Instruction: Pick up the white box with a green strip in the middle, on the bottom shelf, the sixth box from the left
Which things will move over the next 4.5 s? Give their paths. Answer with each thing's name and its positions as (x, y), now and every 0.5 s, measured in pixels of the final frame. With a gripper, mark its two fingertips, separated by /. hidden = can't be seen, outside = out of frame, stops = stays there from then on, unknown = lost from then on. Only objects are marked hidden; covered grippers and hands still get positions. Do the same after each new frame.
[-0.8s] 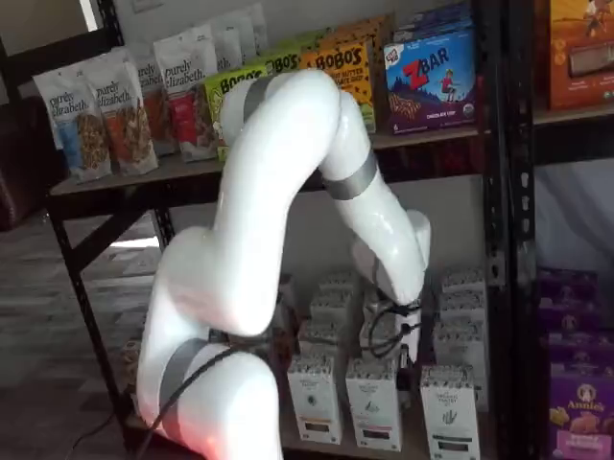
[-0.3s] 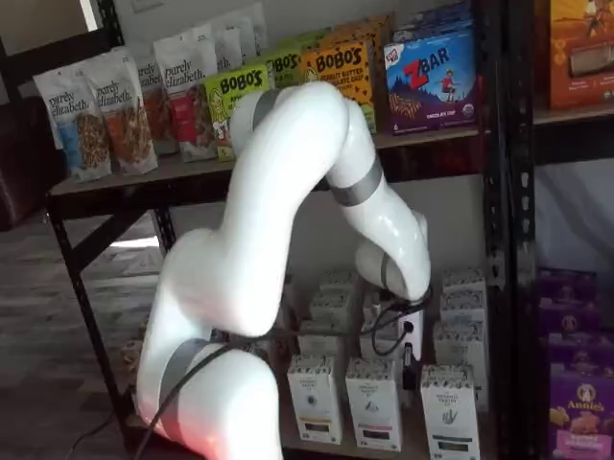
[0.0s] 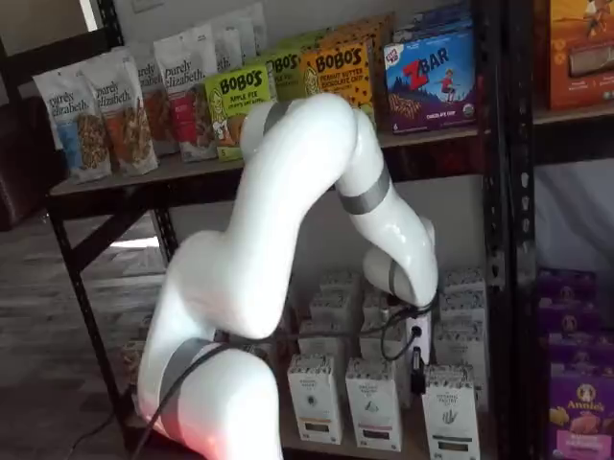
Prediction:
white box with green strip: (451, 416) (451, 416) (451, 416) (451, 416) (451, 416) (451, 416) (450, 416) (439, 421) (425, 421) (415, 417)
gripper: (418, 388)/(420, 355) (428, 389)/(429, 356) (436, 395)/(437, 363) (441, 400)/(442, 370) (444, 401)/(444, 375) (445, 400)/(445, 375) (444, 398)/(444, 377) (435, 404)/(435, 382) (418, 404)/(419, 380) (402, 400)/(404, 375)

